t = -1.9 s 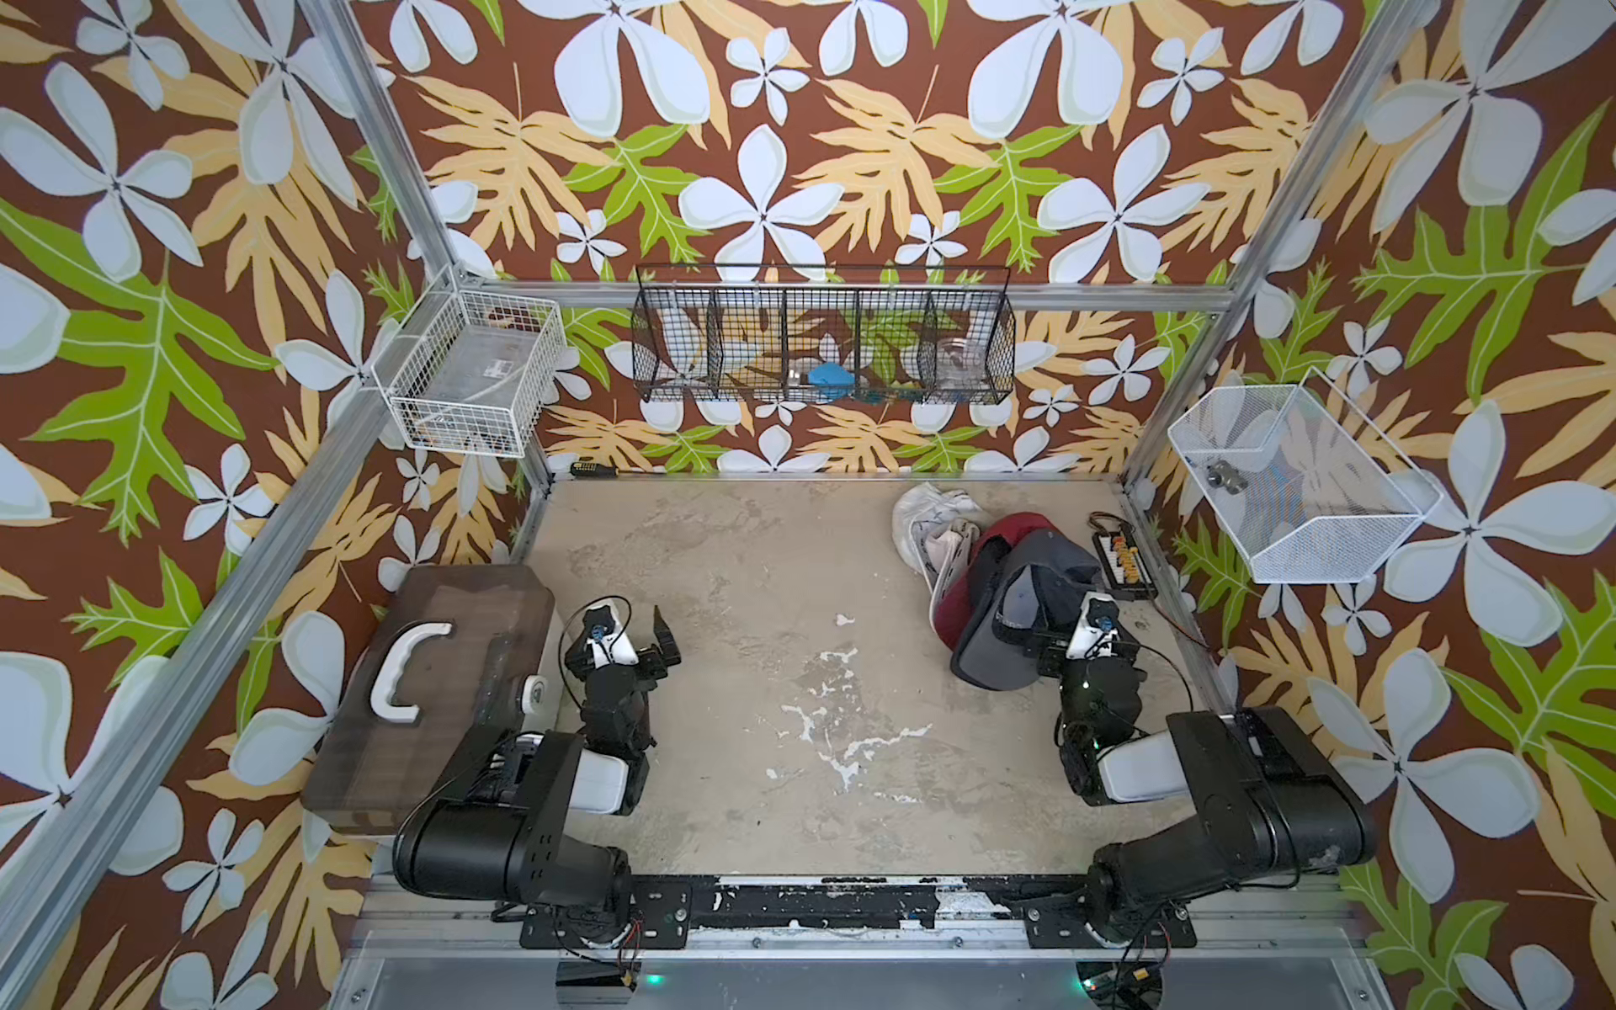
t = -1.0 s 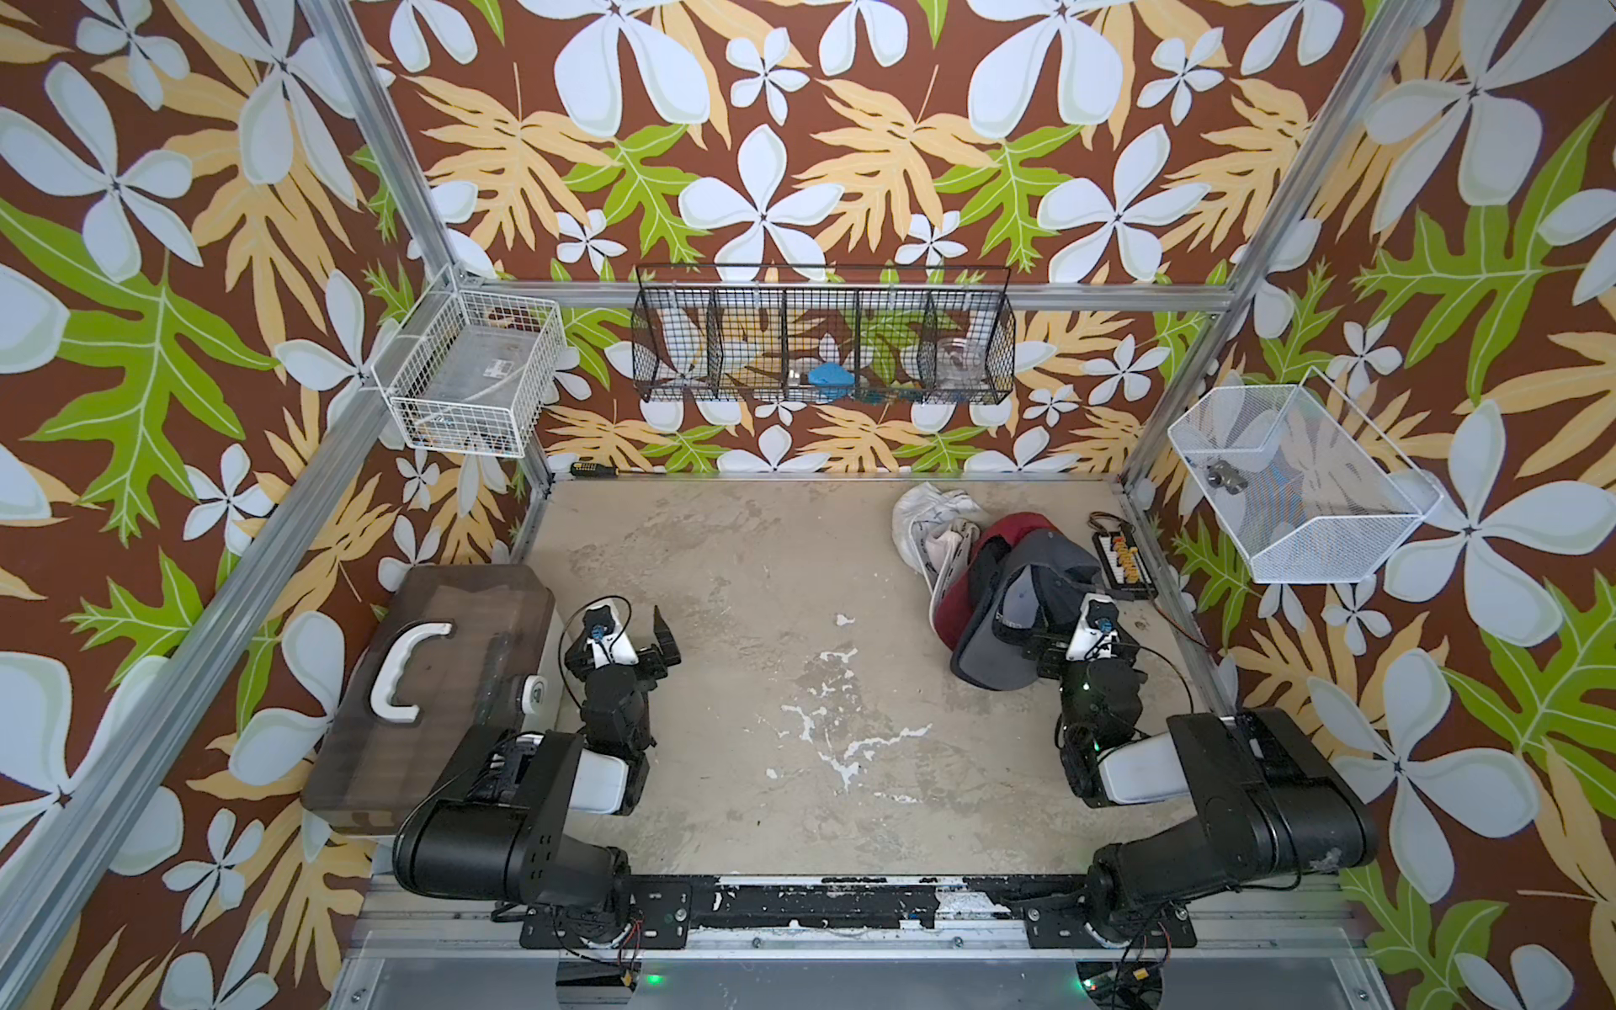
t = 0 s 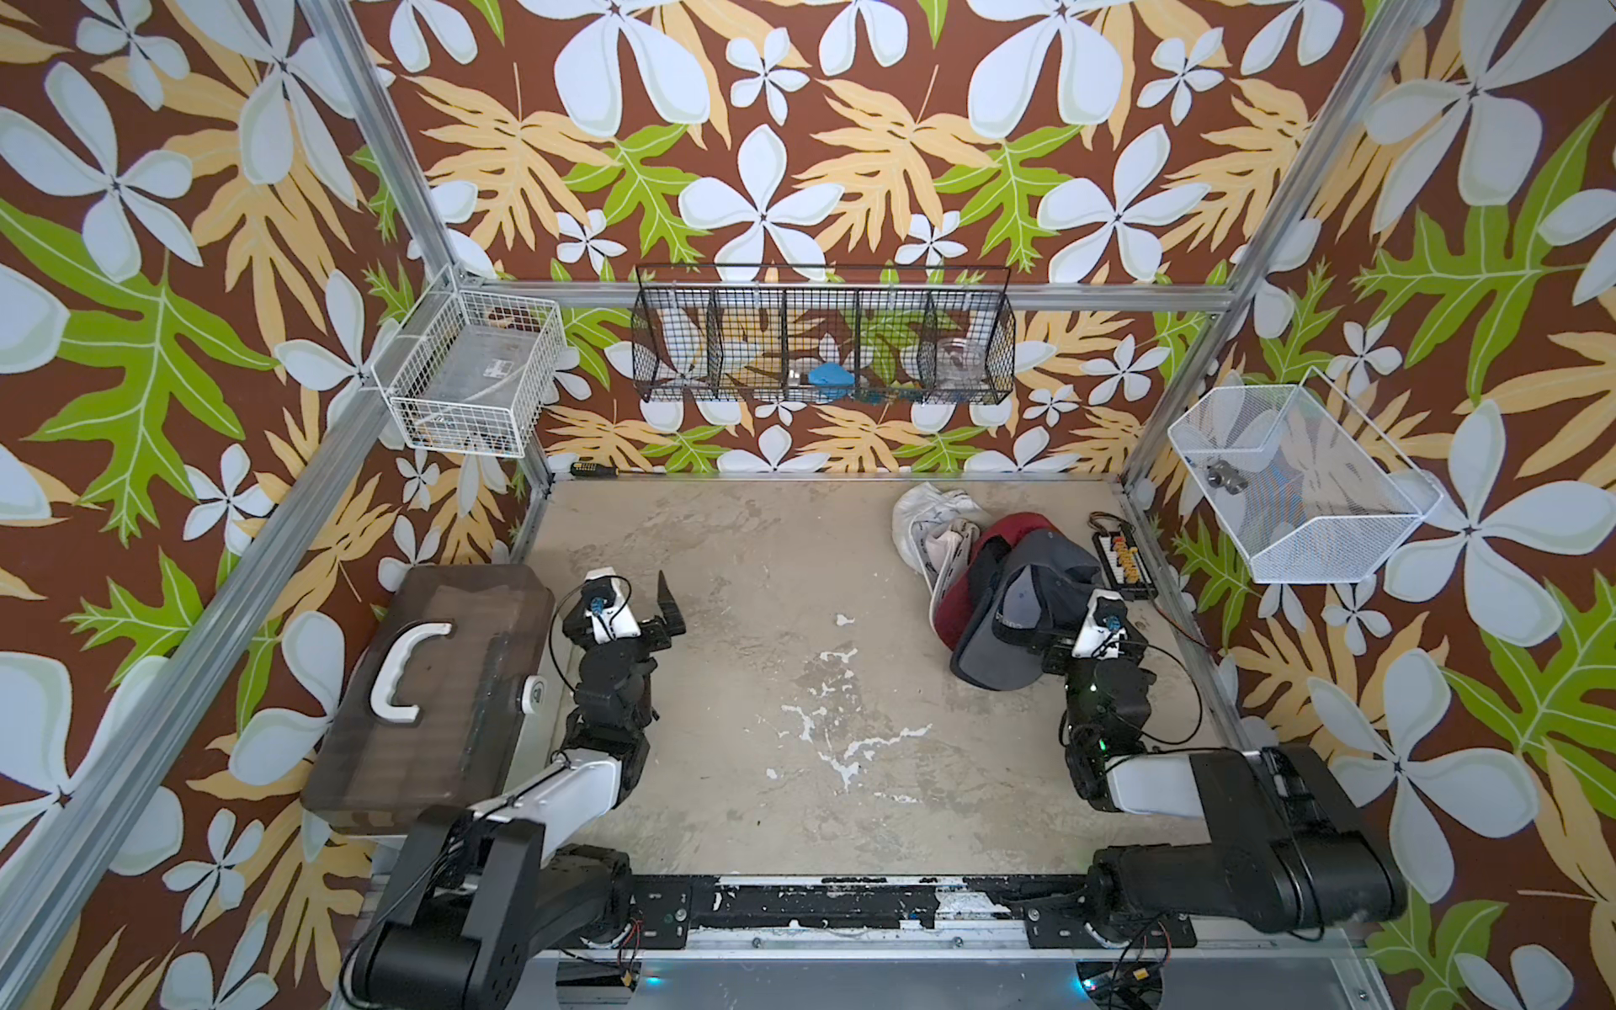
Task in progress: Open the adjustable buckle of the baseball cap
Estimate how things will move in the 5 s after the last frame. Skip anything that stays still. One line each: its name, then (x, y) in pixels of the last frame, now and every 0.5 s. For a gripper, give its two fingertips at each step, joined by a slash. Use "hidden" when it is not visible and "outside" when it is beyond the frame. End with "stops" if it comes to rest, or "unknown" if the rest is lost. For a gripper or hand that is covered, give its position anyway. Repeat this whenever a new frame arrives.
robot's left gripper: (590, 587)/(657, 573) (628, 562)/(701, 561) (766, 624)/(836, 651) (794, 644)/(866, 669) (811, 635)/(884, 662) (824, 621)/(898, 654) (813, 633)/(885, 667) (807, 636)/(876, 669) (805, 634)/(872, 666) stops
robot's right gripper: (1048, 600)/(1116, 610) (1053, 554)/(1123, 568) (1044, 570)/(1116, 580) (1029, 603)/(1099, 609) (1085, 603)/(1151, 628) (1093, 625)/(1140, 653) (1099, 639)/(1137, 667) (1100, 625)/(1131, 648) (1100, 622)/(1133, 647) (1092, 614)/(1122, 639) (1082, 600)/(1104, 621)

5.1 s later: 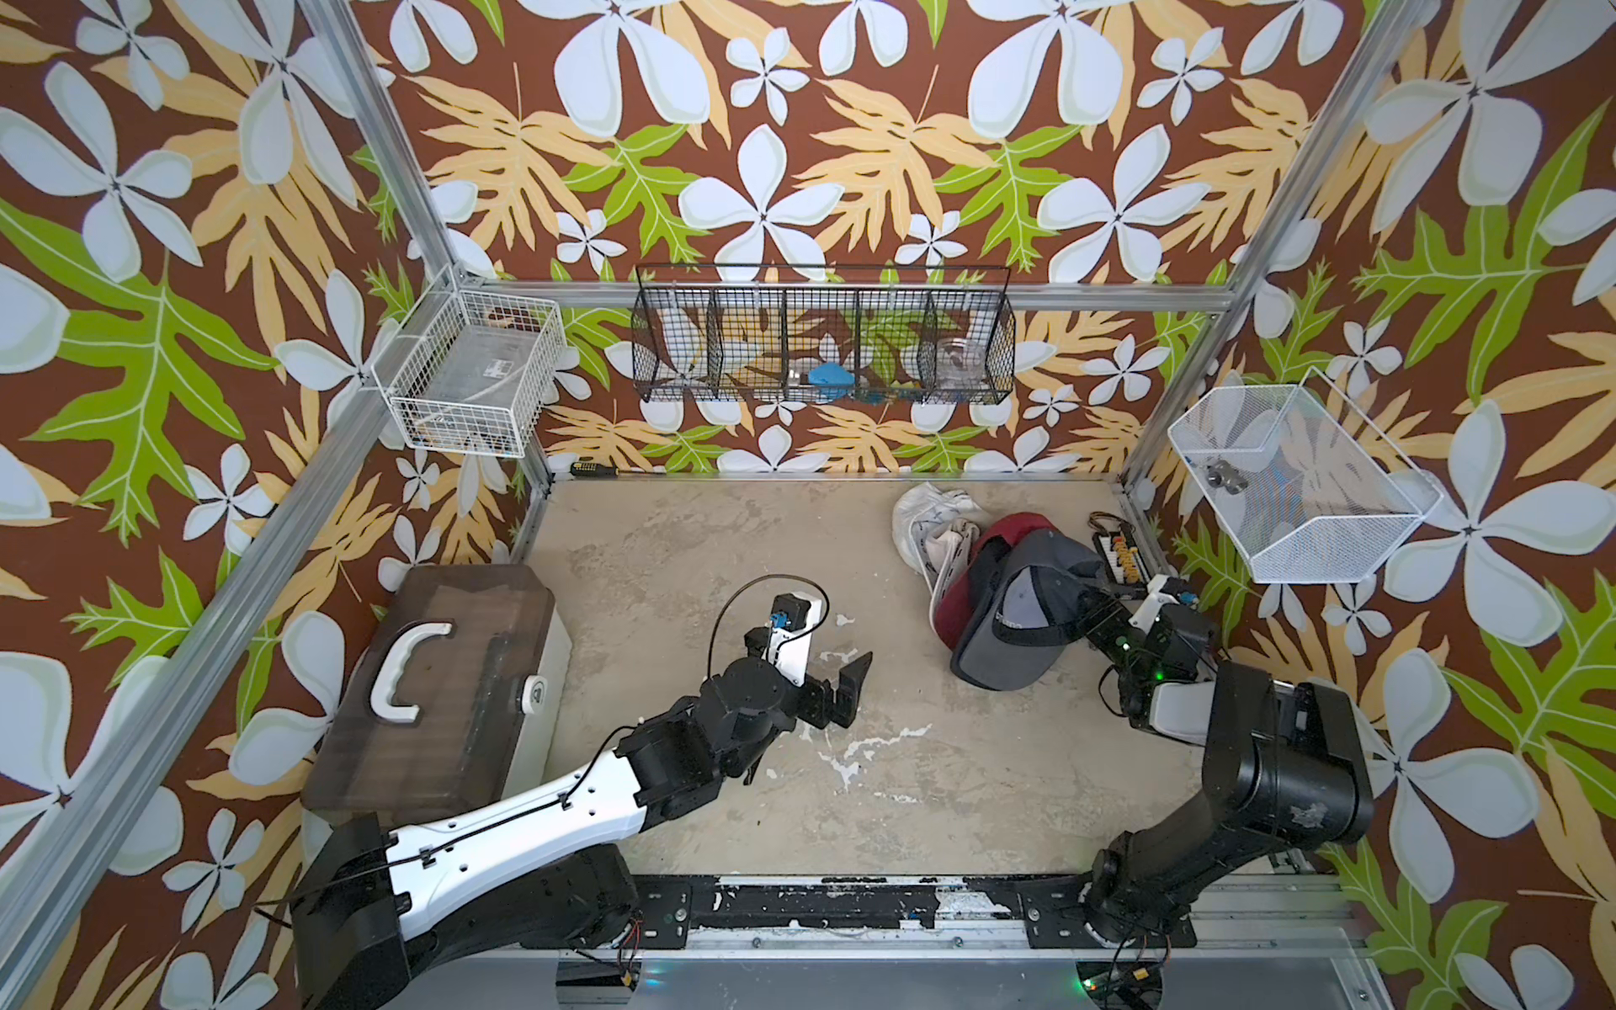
grey baseball cap: (1025, 611) (1026, 607) (1019, 602) (1007, 615) (968, 646) (929, 677) (917, 704) (906, 717) (897, 728) stops
robot's left gripper: (803, 626)/(867, 655) (801, 619)/(866, 647) (787, 607)/(854, 634) (787, 603)/(852, 629) (819, 585)/(884, 621) (861, 588)/(925, 634) (890, 603)/(949, 653) (911, 611)/(965, 660) (927, 626)/(969, 667) (939, 638)/(976, 675) (951, 647)/(968, 665)
robot's right gripper: (1084, 593)/(1102, 611) (1087, 591)/(1088, 591) (1079, 553)/(1080, 553) (1055, 566)/(1057, 566) (995, 592)/(997, 591) (952, 625)/(953, 624) (932, 652)/(933, 651) (925, 665)/(926, 664) (917, 671)/(918, 670) (906, 680)/(907, 678) (907, 679)/(908, 677)

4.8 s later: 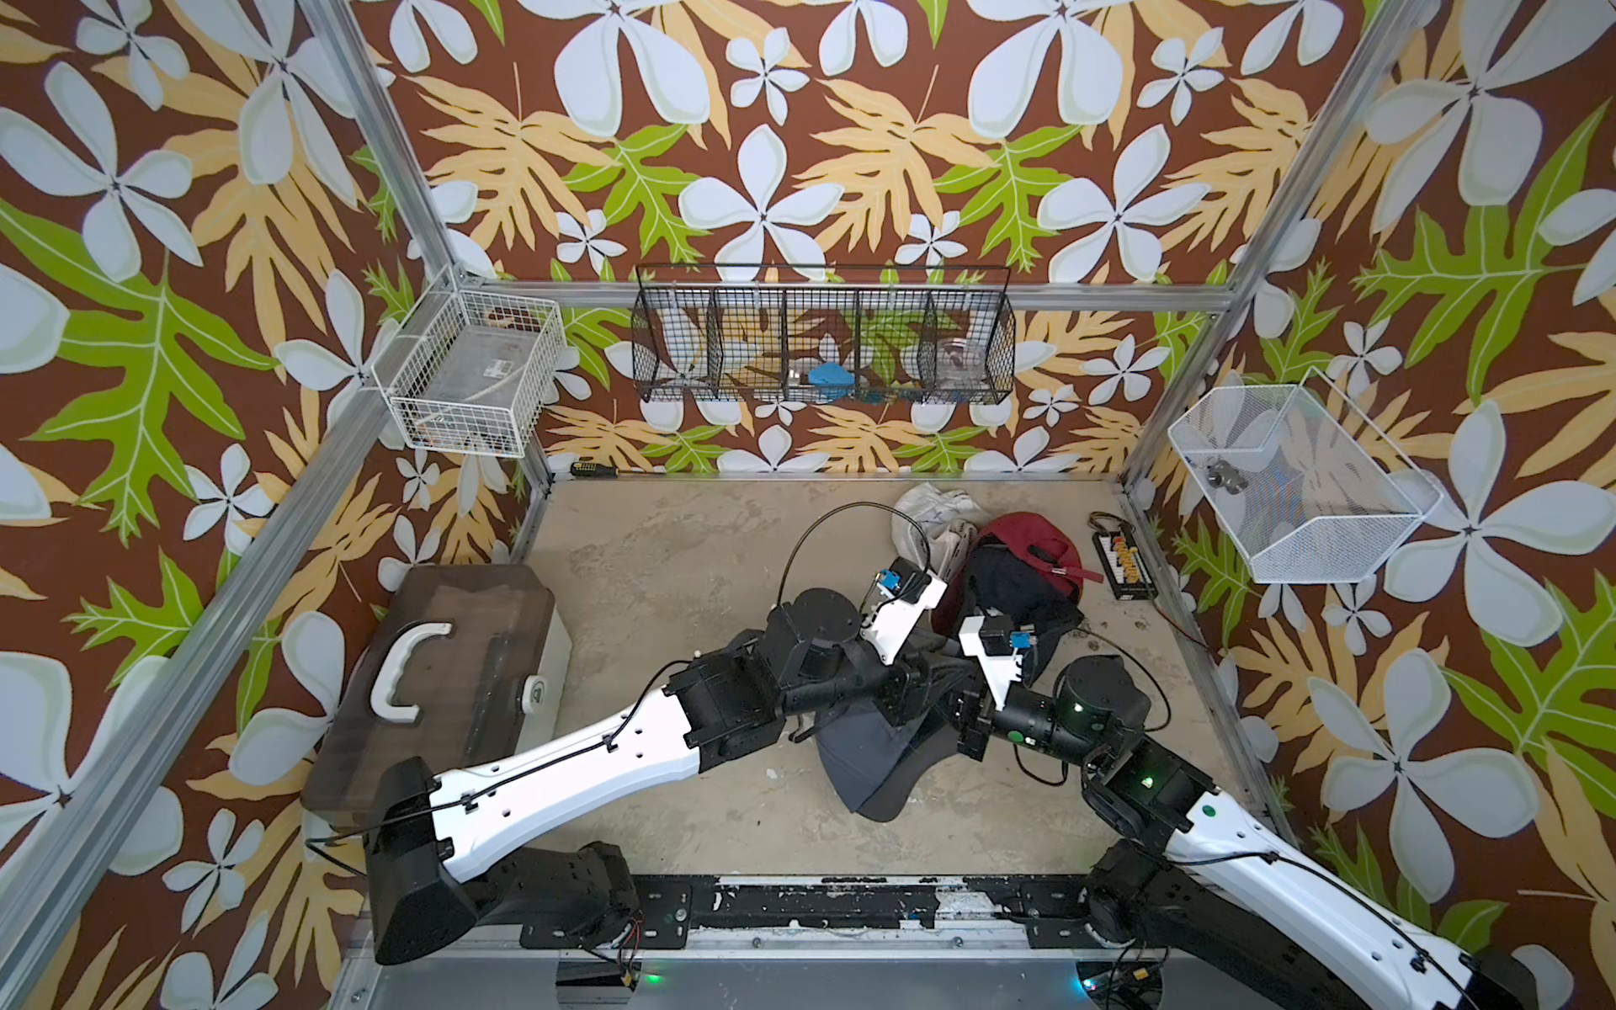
grey baseball cap: (889, 732) (890, 731) (891, 730) (897, 718) (904, 712) (910, 699) (914, 692) (914, 703) (914, 707) stops
robot's left gripper: (946, 644)/(970, 668) (954, 654)/(964, 664) (954, 661)/(956, 663) (935, 675)/(936, 677) (910, 692)/(912, 693) (880, 680)/(903, 706) (894, 679)/(920, 706) (904, 673)/(932, 701) (915, 670)/(944, 699) (922, 673)/(943, 694) (929, 679)/(934, 684)
robot's right gripper: (907, 680)/(907, 678) (909, 677)/(909, 675) (911, 676)/(911, 675) (915, 663)/(916, 662) (918, 657)/(919, 656) (922, 638)/(923, 637) (923, 638)/(924, 637) (920, 649)/(921, 648) stops

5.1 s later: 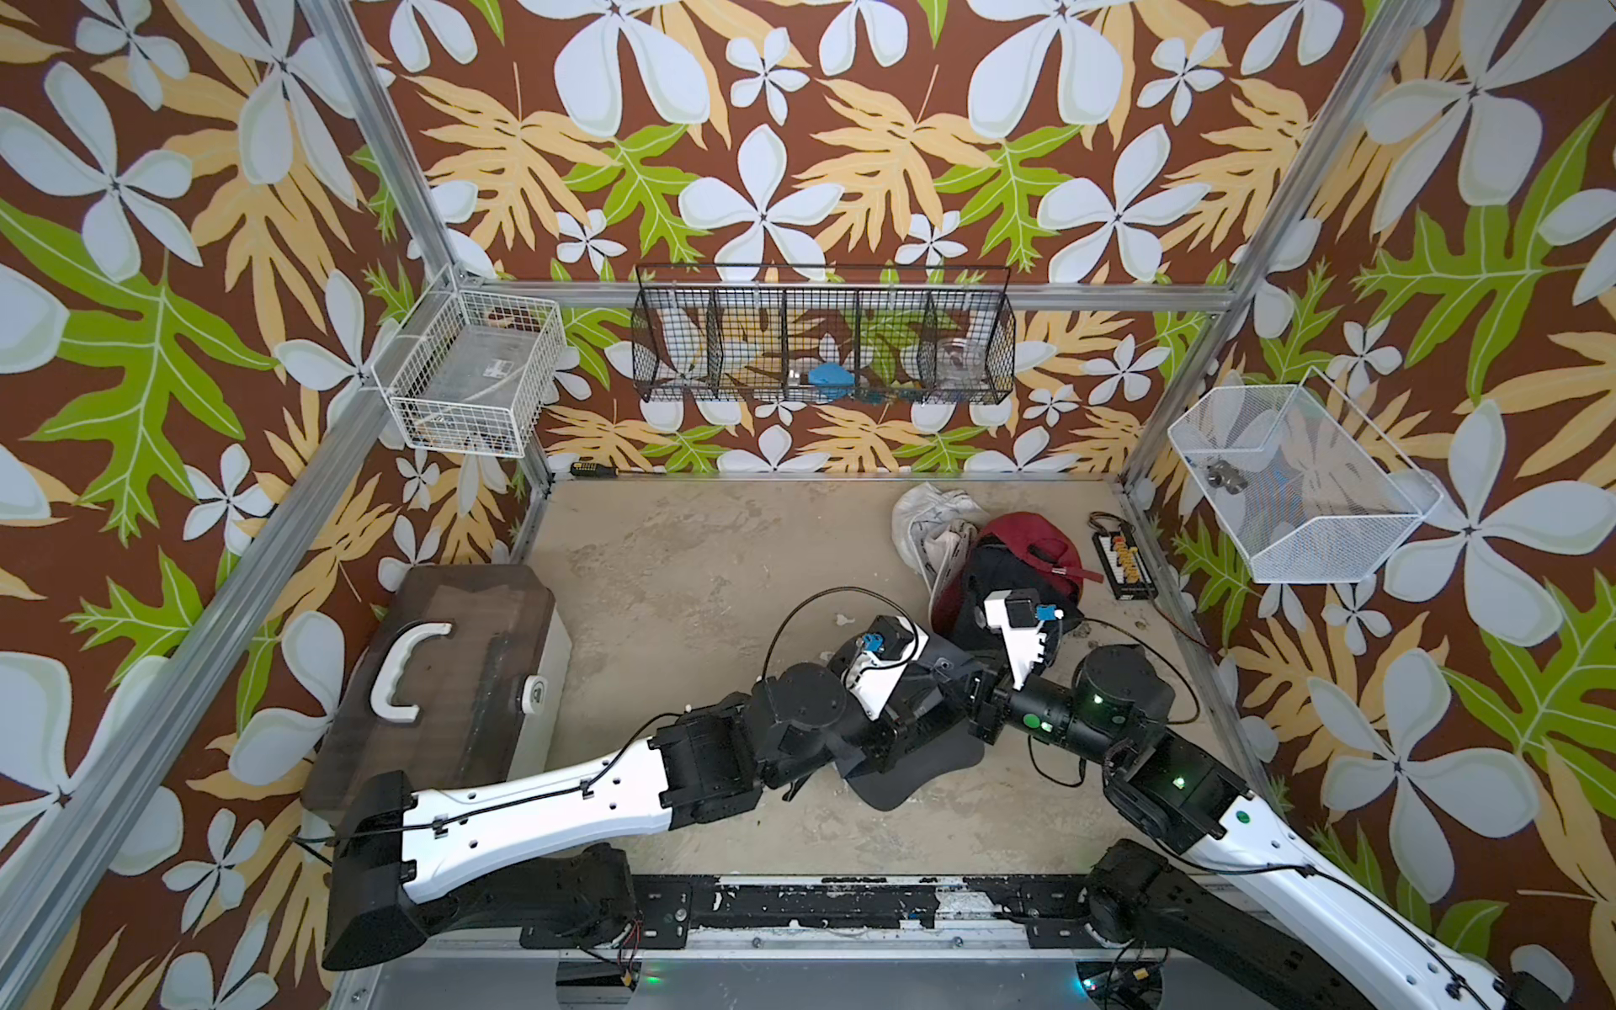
robot's left gripper: (932, 681)/(934, 683) (943, 686)/(945, 689) (946, 686)/(948, 688) (952, 689)/(954, 692) (951, 699)/(953, 701) (948, 705)/(950, 708) (936, 715)/(938, 718) (916, 730)/(918, 733) (907, 735)/(909, 737) (894, 742)/(896, 744) (860, 702)/(862, 704)
robot's right gripper: (924, 661)/(924, 660) (926, 665)/(927, 664) (929, 693)/(940, 677) (938, 698)/(949, 677) (941, 695)/(950, 677) (942, 693)/(947, 682) (944, 684)/(945, 682) (940, 679)/(941, 678) stops

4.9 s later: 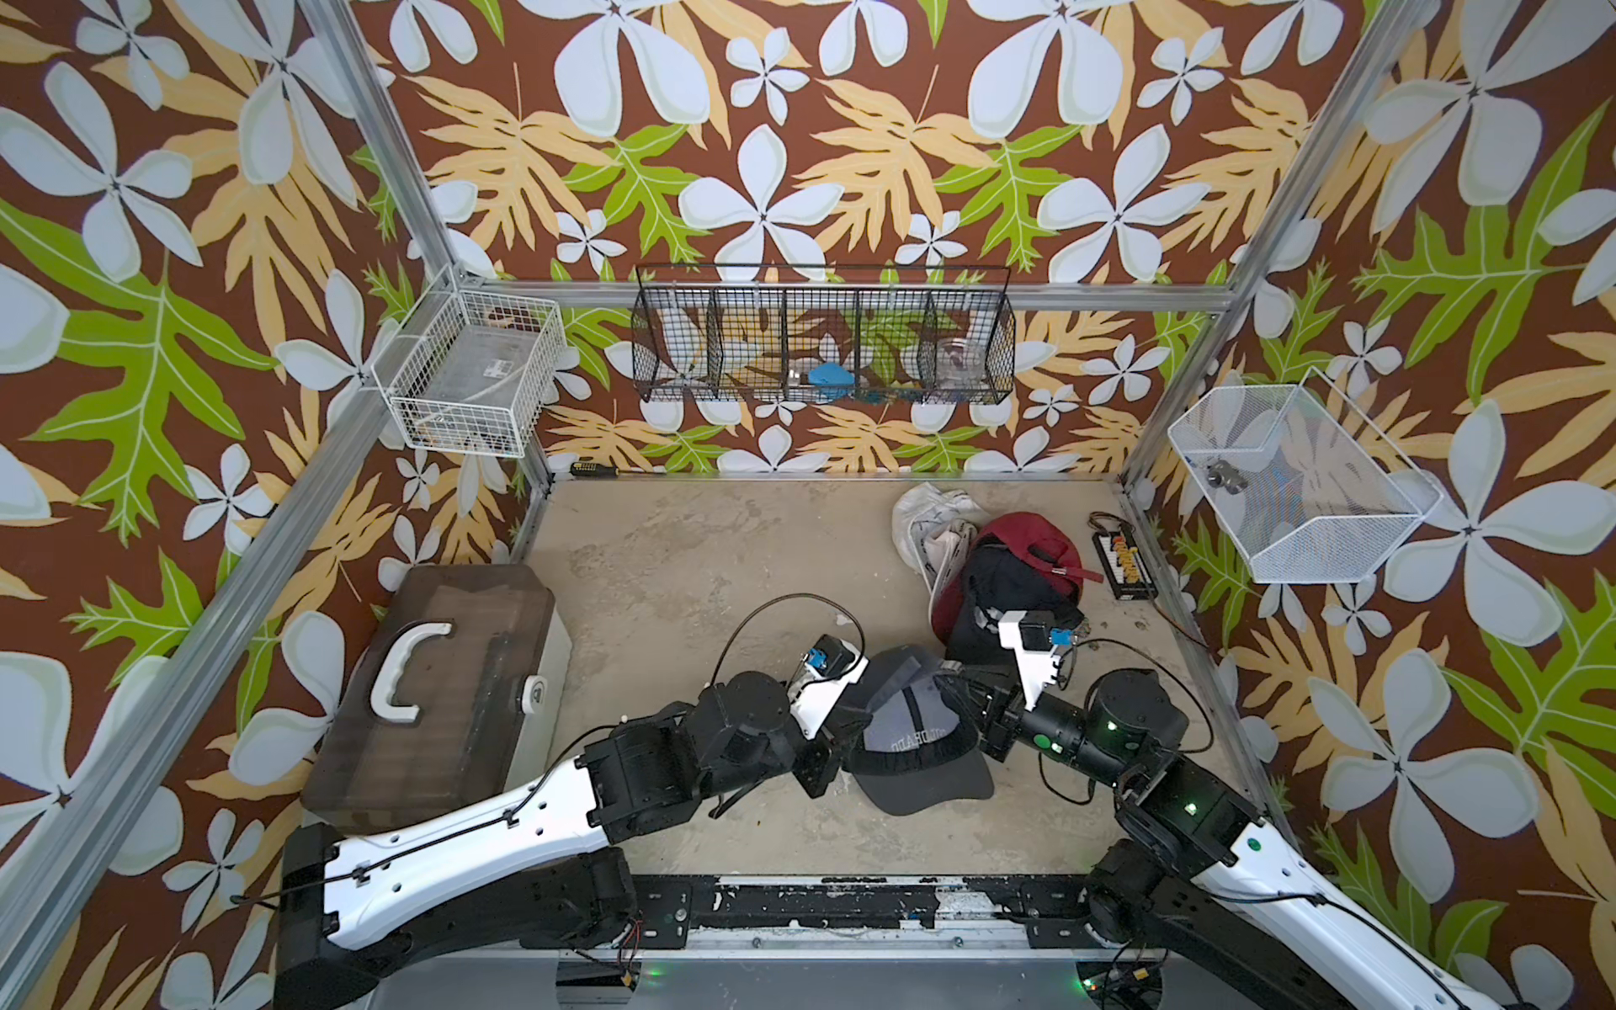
grey baseball cap: (912, 730) (871, 740) (835, 711) (789, 671) (737, 623) (684, 570) (637, 543) (597, 535) (573, 530) stops
robot's left gripper: (867, 716)/(869, 718) (829, 646)/(831, 647) (800, 611)/(802, 612) (735, 538)/(737, 538) (692, 514)/(694, 514) (638, 469)/(640, 469) (575, 420)/(595, 412) (588, 428)/(653, 409) (761, 471)/(822, 482) (891, 535)/(945, 562) (938, 554)/(987, 583)
robot's right gripper: (937, 673)/(938, 672) (915, 696)/(928, 685) (932, 696)/(949, 683) (934, 698)/(952, 685) (932, 697)/(949, 685) (928, 700)/(944, 688) (926, 703)/(941, 692) (939, 690)/(955, 678) (1015, 640)/(1039, 633) (1068, 638)/(1098, 635) (1090, 645)/(1128, 642)

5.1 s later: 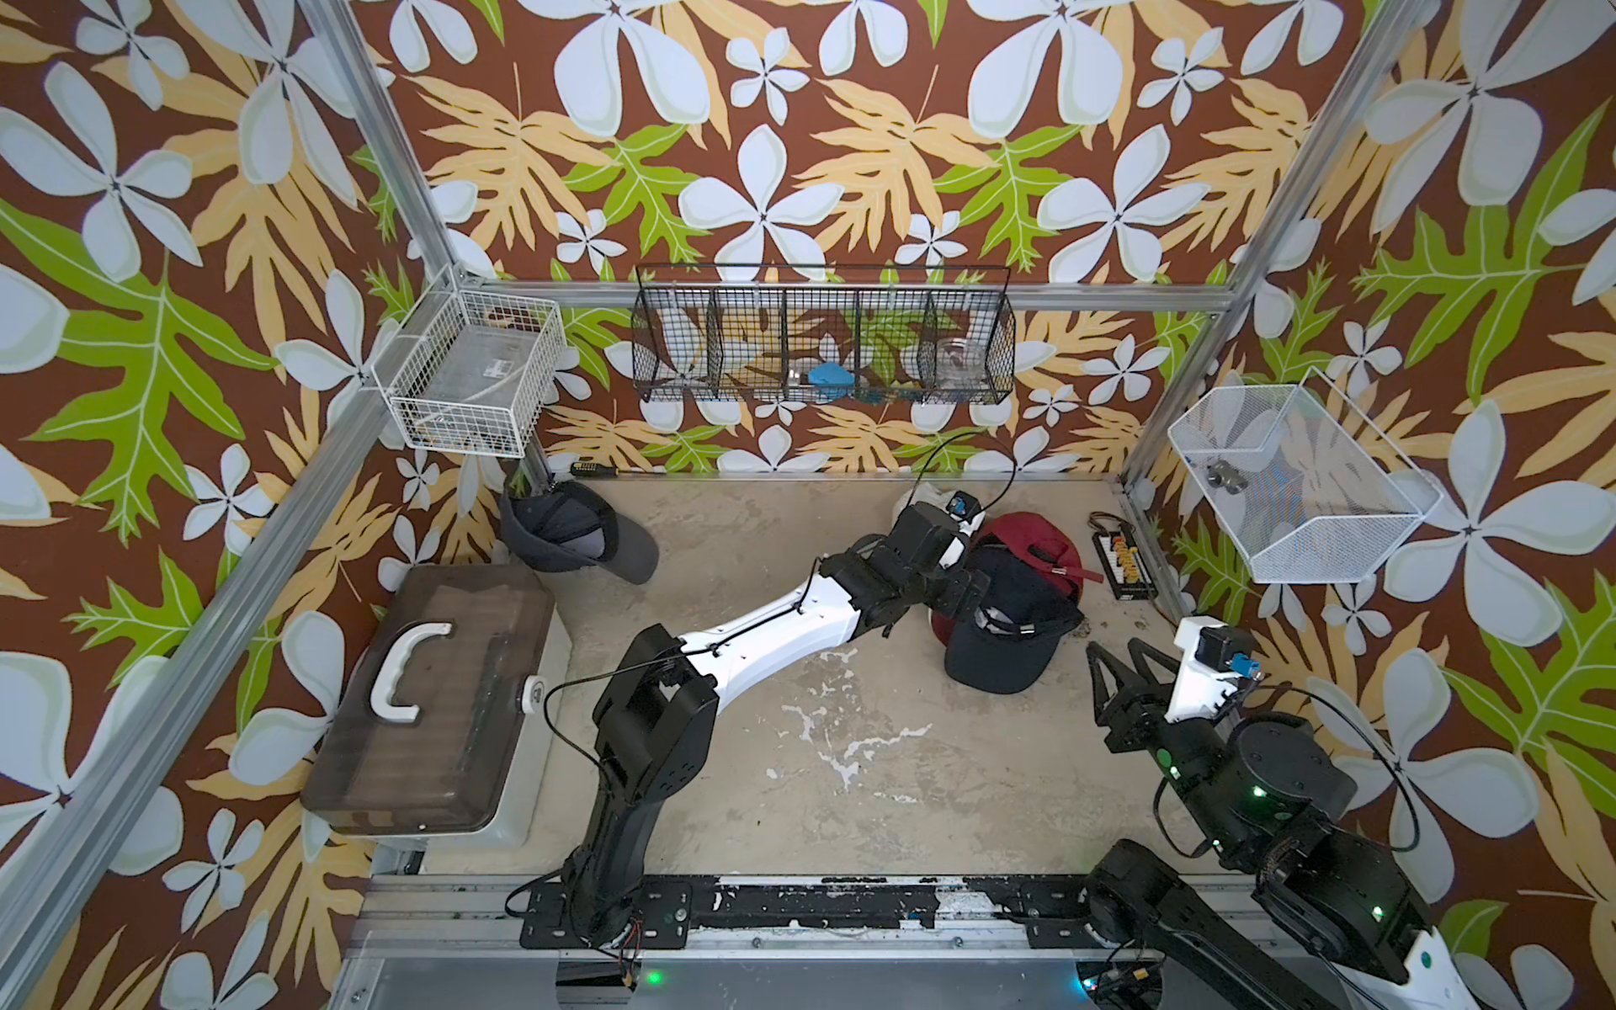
navy baseball cap: (1013, 614) (1013, 614) (1010, 614) (991, 609) (960, 586) (924, 579) (886, 583) (859, 588) (845, 603) (841, 616) (838, 621)
robot's left gripper: (940, 558)/(988, 586) (951, 568)/(993, 592) (969, 576)/(982, 583) (973, 569)/(975, 570) (960, 543)/(963, 544) (919, 537)/(923, 539) (870, 545)/(874, 546) (833, 553)/(836, 555) (816, 570)/(819, 571) (809, 581)/(812, 583) (804, 588)/(807, 589)
robot's right gripper: (1090, 645)/(1128, 643) (1084, 651)/(1124, 648) (1086, 654)/(1126, 651) (1085, 654)/(1126, 652) (1083, 655)/(1124, 653) (1062, 655)/(1105, 651) (1012, 666)/(1051, 655) (969, 680)/(1003, 667) (942, 676)/(972, 662) (927, 667)/(952, 652) (913, 662)/(935, 649)

